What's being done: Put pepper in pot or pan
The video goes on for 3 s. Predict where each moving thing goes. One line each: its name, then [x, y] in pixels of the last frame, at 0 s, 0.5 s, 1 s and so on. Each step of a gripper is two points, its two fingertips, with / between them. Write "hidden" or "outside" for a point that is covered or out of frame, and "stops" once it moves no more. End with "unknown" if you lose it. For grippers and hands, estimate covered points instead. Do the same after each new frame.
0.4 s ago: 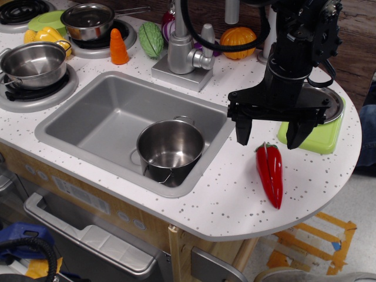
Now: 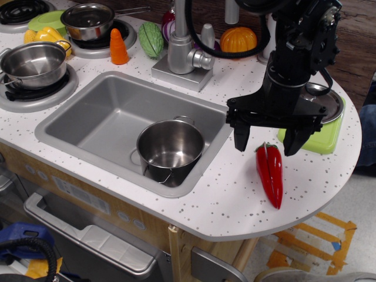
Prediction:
red chili pepper: [270, 173] [269, 173] [268, 173] [250, 168] [219, 158] [189, 148] [171, 143]
black gripper: [240, 150]/[288, 155] [241, 159]/[287, 163] [241, 168]/[285, 171] [224, 162]/[265, 167] [195, 146]/[235, 155] [166, 131]/[204, 143] [149, 122]/[186, 136]

